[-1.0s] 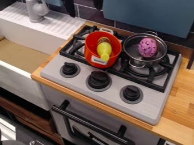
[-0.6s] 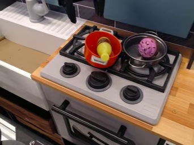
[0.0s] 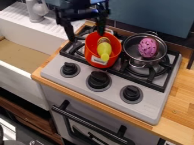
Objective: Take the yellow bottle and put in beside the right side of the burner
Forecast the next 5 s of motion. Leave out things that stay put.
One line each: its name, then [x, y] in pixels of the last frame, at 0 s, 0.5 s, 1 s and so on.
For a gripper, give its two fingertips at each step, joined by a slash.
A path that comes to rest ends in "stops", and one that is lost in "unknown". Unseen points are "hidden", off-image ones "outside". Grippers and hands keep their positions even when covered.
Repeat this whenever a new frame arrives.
yellow bottle: [104, 48] [104, 48] [104, 48] [104, 48] [106, 48] [107, 33] [108, 17] [113, 11] [139, 36] [149, 53] [158, 71]
black robot gripper: [72, 41]/[101, 35] [86, 51]/[115, 45] [86, 59]/[115, 54] [91, 65]/[118, 61] [100, 68]/[113, 65] [100, 53]/[114, 50] [100, 38]/[114, 35] [104, 31]/[119, 29] [123, 56]/[139, 58] [130, 73]/[147, 76] [136, 93]/[152, 98]

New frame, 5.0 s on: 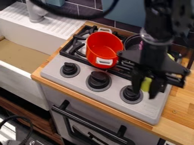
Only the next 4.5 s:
yellow bottle: [158, 71] [170, 86] [178, 91] [179, 95] [176, 94] [177, 99] [178, 94] stops
black robot gripper: [136, 93]/[152, 98] [149, 110]/[163, 116] [158, 115]/[172, 120] [161, 120]/[175, 124] [161, 121]/[175, 123] [160, 122]/[180, 124] [151, 112]/[181, 115] [149, 110]/[179, 113] [145, 101]/[177, 104] [143, 93]/[176, 96]

